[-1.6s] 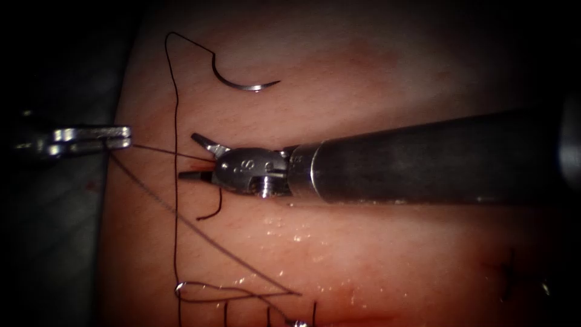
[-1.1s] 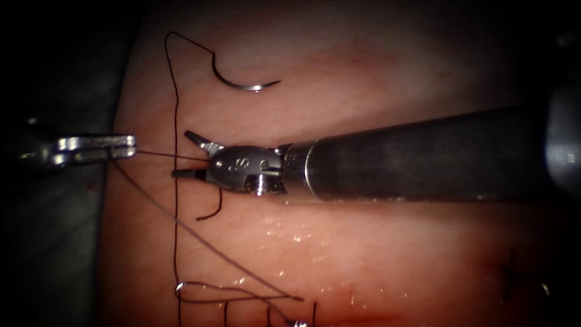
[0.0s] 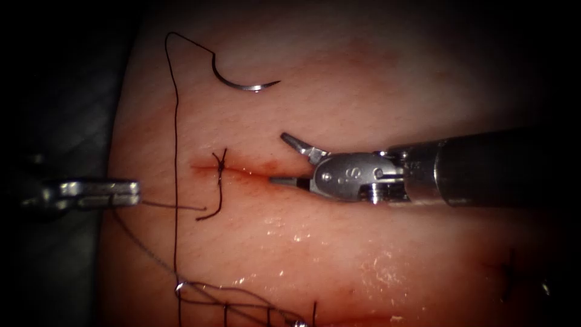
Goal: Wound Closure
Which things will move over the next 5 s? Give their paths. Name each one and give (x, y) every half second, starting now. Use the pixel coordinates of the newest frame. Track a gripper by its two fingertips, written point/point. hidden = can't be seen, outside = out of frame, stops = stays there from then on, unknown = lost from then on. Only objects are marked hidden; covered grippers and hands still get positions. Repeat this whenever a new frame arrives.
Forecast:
long black suture thread: (178, 234) (179, 247) (179, 254) (179, 254) (179, 250) (179, 248) (179, 250) (179, 252) stops
left gripper: (139, 186)/(139, 198) (297, 250)/(295, 262) (380, 282)/(378, 292) (352, 266)/(350, 272) (282, 243)/(274, 279) (236, 240)/(225, 295) (231, 247)/(220, 301) (228, 249)/(216, 302) (219, 235)/(213, 281) (209, 217)/(211, 253) (201, 201)/(210, 233)
right gripper: (282, 135)/(270, 181) (346, 114)/(333, 159) (376, 103)/(361, 148) (352, 107)/(338, 151) (336, 116)/(323, 160) (320, 180)/(311, 229) (321, 242)/(320, 290) (333, 277)/(345, 321) (333, 255)/(341, 300) (330, 218)/(331, 266) (321, 190)/(318, 241)

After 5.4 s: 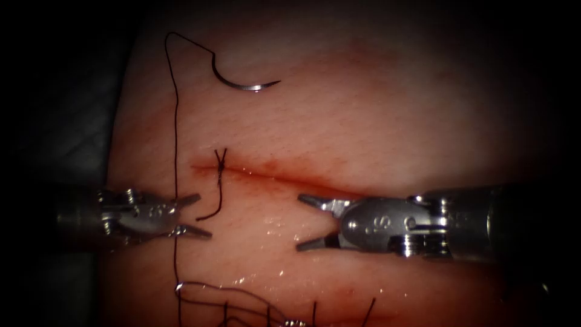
short black suture piece: (213, 212) (212, 209) (205, 202) (199, 196) (193, 191) (194, 190) (184, 191) (159, 194) (133, 197) (125, 203) (143, 213)
left gripper: (200, 196)/(212, 236) (204, 212)/(204, 216) (200, 205)/(200, 210) (196, 199)/(196, 204) (194, 194)/(194, 199) (196, 192)/(196, 197) (186, 193)/(186, 199) (158, 200)/(158, 205) (130, 206)/(130, 211) (121, 205)/(123, 222) (140, 191)/(147, 240)
right gripper: (299, 197)/(297, 248) (286, 203)/(285, 253) (255, 189)/(252, 237) (223, 175)/(220, 220) (196, 161)/(191, 205) (186, 151)/(182, 193) (191, 144)/(186, 186) (218, 142)/(210, 185) (245, 140)/(235, 185) (263, 139)/(252, 185) (269, 141)/(259, 187)

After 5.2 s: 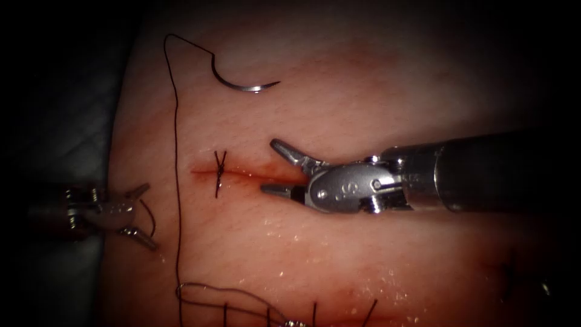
curved suture needle: (238, 83) (238, 83) (238, 83) (238, 83) (238, 83) (238, 83) (240, 91) (242, 125) (245, 155) (244, 170) (241, 177)
long black suture thread: (179, 256) (179, 256) (179, 256) (179, 256) (179, 256) (179, 256) (179, 255) (179, 250) (179, 245) (179, 241) (180, 239)
left gripper: (148, 186)/(157, 247) (112, 184)/(122, 243) (154, 137)/(165, 184) (234, 77)/(243, 118) (250, 64)/(257, 99) (262, 72)/(267, 100) (271, 99)/(269, 105) (274, 143)/(273, 151) (273, 185)/(272, 196) (266, 209)/(264, 222) (260, 221)/(256, 234)
right gripper: (271, 142)/(261, 188) (273, 144)/(263, 190) (313, 123)/(299, 172) (353, 109)/(336, 158) (367, 106)/(349, 156) (362, 107)/(344, 157) (360, 109)/(343, 159) (362, 115)/(349, 166) (345, 125)/(338, 171) (309, 134)/(307, 169) (273, 139)/(274, 166)

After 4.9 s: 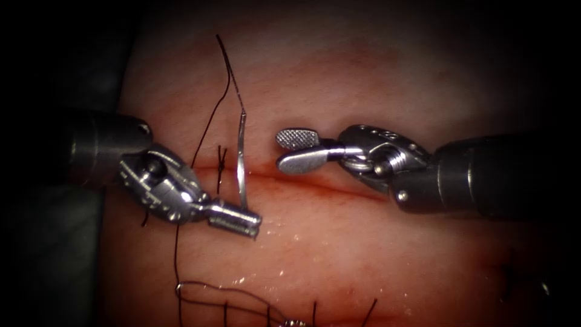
curved suture needle: (241, 176) (241, 180) (241, 184) (242, 185) (243, 188) (261, 166) (278, 143) (277, 132) (269, 126) (263, 135) (258, 149)
left gripper: (260, 220)/(256, 233) (260, 225)/(256, 238) (260, 231)/(255, 243) (261, 231)/(256, 244) (262, 237)/(259, 251) (266, 217)/(264, 228) (270, 197)/(269, 204) (265, 190)/(265, 197) (261, 190)/(261, 196) (252, 195)/(252, 202) (243, 202)/(243, 209)
right gripper: (277, 138)/(278, 165) (260, 144)/(259, 169) (242, 151)/(240, 174) (219, 159)/(223, 179) (220, 171)/(220, 178) (242, 140)/(239, 151) (263, 110)/(259, 124) (262, 98)/(258, 113) (252, 95)/(247, 110) (249, 107)/(243, 121) (247, 122)/(243, 135)

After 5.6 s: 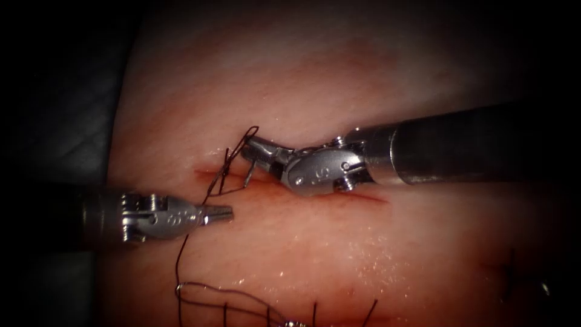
curved suture needle: (251, 165) (251, 171) (250, 176) (249, 179) (249, 181) (255, 182) (267, 163) (262, 153) (262, 143) (265, 138) (266, 135)
left gripper: (232, 211)/(232, 217) (236, 205)/(236, 212) (239, 201)/(239, 207) (239, 201)/(239, 207) (238, 200)/(238, 207) (241, 197)/(241, 204) (254, 192)/(254, 199) (265, 196)/(265, 202) (262, 198)/(262, 204) stops
right gripper: (246, 141)/(241, 153) (246, 147)/(242, 157) (245, 152)/(242, 162) (243, 153)/(239, 165) (243, 157)/(240, 170) (249, 159)/(245, 172) (257, 141)/(253, 156) (249, 132)/(247, 146) (248, 117)/(245, 131) (250, 110)/(248, 122) (251, 106)/(249, 115)

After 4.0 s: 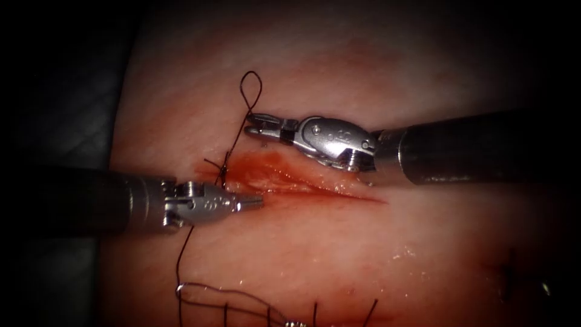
curved suture needle: (262, 143) (265, 138) (266, 135) (262, 144) (257, 162) (258, 165) (259, 163) (259, 154) (257, 166) (256, 176) (258, 177)
left gripper: (262, 198)/(262, 204) (260, 199)/(260, 206) (259, 199)/(259, 206) (255, 200)/(255, 207) (250, 200)/(250, 207) (247, 198)/(247, 206) (247, 198)/(247, 205) (248, 199)/(248, 206) (245, 196)/(245, 204) (246, 195)/(246, 204) (253, 197)/(251, 211)
right gripper: (248, 117)/(245, 131) (250, 110)/(248, 122) (251, 106)/(249, 115) (245, 122)/(243, 129) (236, 138)/(233, 148) (245, 135)/(237, 154) (251, 125)/(241, 151) (246, 114)/(238, 129) (243, 130)/(236, 139) (252, 140)/(246, 149) (277, 131)/(271, 145)

